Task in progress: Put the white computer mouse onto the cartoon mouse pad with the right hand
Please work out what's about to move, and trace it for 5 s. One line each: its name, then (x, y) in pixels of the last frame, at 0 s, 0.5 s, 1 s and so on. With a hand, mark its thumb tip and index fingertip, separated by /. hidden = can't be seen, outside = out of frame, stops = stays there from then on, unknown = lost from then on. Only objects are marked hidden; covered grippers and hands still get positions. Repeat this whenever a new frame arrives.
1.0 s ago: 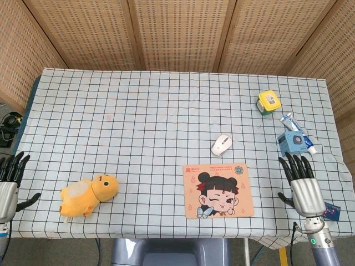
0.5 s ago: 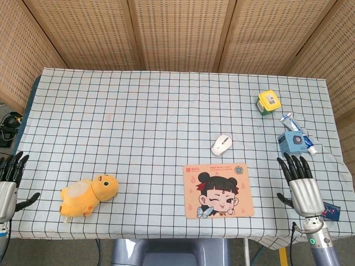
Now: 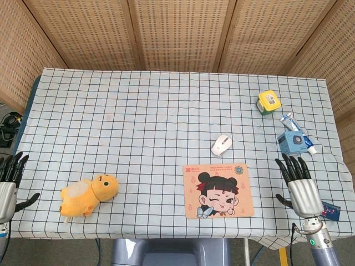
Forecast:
white computer mouse: (221, 145) (221, 145) (221, 145) (221, 145) (221, 145) (221, 145) (221, 146) (220, 151) (210, 161) (210, 192) (213, 192)
left robot hand: (39, 194)/(28, 155) (38, 193)/(27, 155) (37, 192)/(26, 154) (35, 189)/(23, 151) (33, 187)/(19, 149) (32, 186)/(19, 148) (32, 185)/(19, 147) (32, 185)/(18, 147) (33, 185)/(20, 147) (34, 186)/(22, 149) (35, 187)/(23, 149)
right robot hand: (276, 195)/(276, 159) (275, 194)/(274, 159) (265, 177)/(257, 147) (246, 160)/(234, 137) (234, 154)/(220, 133) (230, 156)/(215, 136) (227, 157)/(213, 139) (224, 159)/(211, 144) (213, 170)/(197, 156) (211, 203)/(192, 192) (214, 202)/(197, 191)

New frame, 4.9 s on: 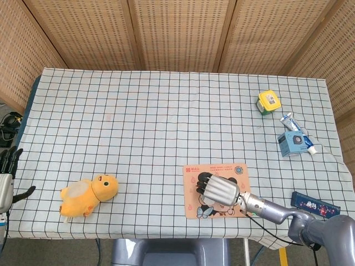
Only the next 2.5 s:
right robot hand: (214, 202)/(197, 191) (215, 203)/(197, 193) (216, 202)/(199, 192) (216, 203)/(197, 189) (215, 204)/(186, 183) (223, 190)/(196, 160)

